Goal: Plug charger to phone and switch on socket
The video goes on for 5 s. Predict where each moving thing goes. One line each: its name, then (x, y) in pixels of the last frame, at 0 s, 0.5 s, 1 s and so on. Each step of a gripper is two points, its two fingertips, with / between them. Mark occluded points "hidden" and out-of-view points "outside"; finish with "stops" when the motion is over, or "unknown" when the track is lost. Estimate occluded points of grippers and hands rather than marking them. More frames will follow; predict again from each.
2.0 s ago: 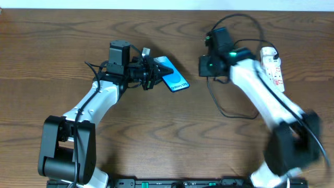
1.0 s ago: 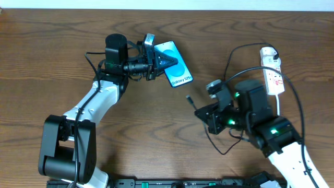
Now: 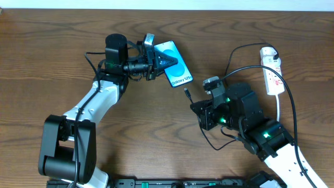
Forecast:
robot's right gripper: (190, 107)/(190, 107) (189, 105)/(189, 105) (188, 104)/(188, 104) (188, 104)/(188, 104) (188, 104)/(188, 104) (188, 104)/(188, 104) (188, 103)/(188, 103) (186, 101)/(186, 101) (184, 97)/(184, 97) (183, 96)/(183, 96) (181, 93)/(181, 93)

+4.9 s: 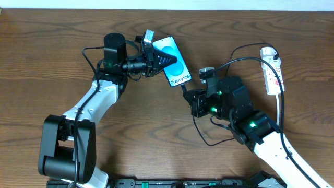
blue-screen Galaxy phone: (172, 62) (170, 57) (170, 56) (170, 55) (176, 63) (176, 63) (176, 62) (175, 62) (173, 60) (174, 57) (187, 55)
robot's left gripper: (177, 62)/(177, 61) (176, 59)/(176, 59) (176, 59)/(177, 59) (176, 58)/(177, 58) (182, 67)/(182, 67) (182, 67)/(183, 67) (182, 66)/(182, 66) (182, 67)/(182, 67) (179, 64)/(179, 64) (179, 63)/(179, 63) (194, 59)/(194, 59)
robot's right gripper: (182, 93)/(182, 93) (179, 88)/(179, 88) (179, 88)/(179, 88) (178, 86)/(178, 86) (178, 92)/(188, 89) (194, 95)/(210, 87) (169, 111)/(180, 105) (174, 100)/(178, 99) (174, 96)/(174, 96) (169, 97)/(177, 94) (212, 94)/(233, 88)

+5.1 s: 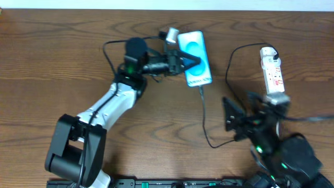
blue-screen Galaxy phone: (195, 58) (204, 53) (202, 75) (197, 80) (196, 80) (195, 80) (193, 79) (195, 80) (198, 80) (201, 80) (201, 80)
black charging cable: (230, 97) (231, 96) (232, 103) stops
robot's left gripper: (202, 63)/(202, 63) (210, 56)/(210, 56) (204, 79)/(204, 78) (198, 83)/(199, 82) (196, 83)/(201, 81) (195, 82)/(205, 79) (191, 82)/(204, 78) (191, 81)/(204, 81) (192, 81)/(206, 85) (189, 81)/(205, 85) (144, 70)/(163, 71)
robot's right gripper: (227, 95)/(249, 90) (246, 97)/(271, 96) (246, 98)/(271, 97) (245, 99)/(271, 98) (241, 98)/(267, 97) (237, 97)/(265, 96) (232, 96)/(260, 95) (229, 95)/(257, 94) (229, 96)/(258, 95) (225, 96)/(255, 95) (216, 97)/(246, 96)

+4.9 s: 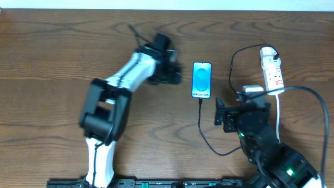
robot's left gripper: (158, 77)/(176, 79) (101, 55)/(129, 55) (71, 116)/(108, 114) (69, 152)/(105, 150) (67, 159)/(103, 157) (61, 174)/(99, 173) (60, 176)/(98, 175) (57, 186)/(95, 186) outside/(94, 187) stops
robot's right gripper: (217, 98)/(249, 96) (249, 95)/(249, 95) (282, 92)/(282, 92) (290, 70)/(290, 70) (281, 69)/(281, 69) (279, 69)/(279, 69) (278, 70)/(278, 70) (265, 65)/(265, 65) (297, 29)/(298, 30) (279, 62)/(307, 84) (274, 84)/(306, 101)

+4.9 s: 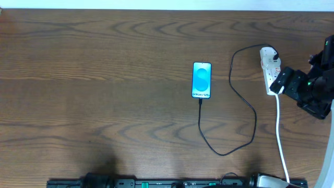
robot's right gripper: (274, 84)/(305, 102) (266, 78)/(297, 90) (248, 85)/(274, 92) (248, 101)/(276, 104) (243, 111)/(271, 110) (235, 116)/(259, 114) (230, 120)/(254, 113) (239, 113)/(268, 107) (242, 106)/(270, 101) (246, 104)/(274, 104) (250, 106)/(278, 110)

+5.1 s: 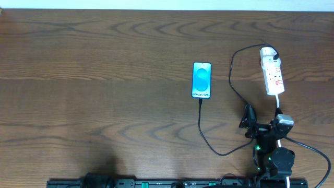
robot's left gripper: outside/(95, 187) outside/(95, 187) outside/(95, 187) outside/(95, 187) (53, 187)/(92, 182) (64, 147)/(99, 142) (75, 126)/(106, 121) (82, 113)/(110, 110) (85, 107)/(113, 106) stops

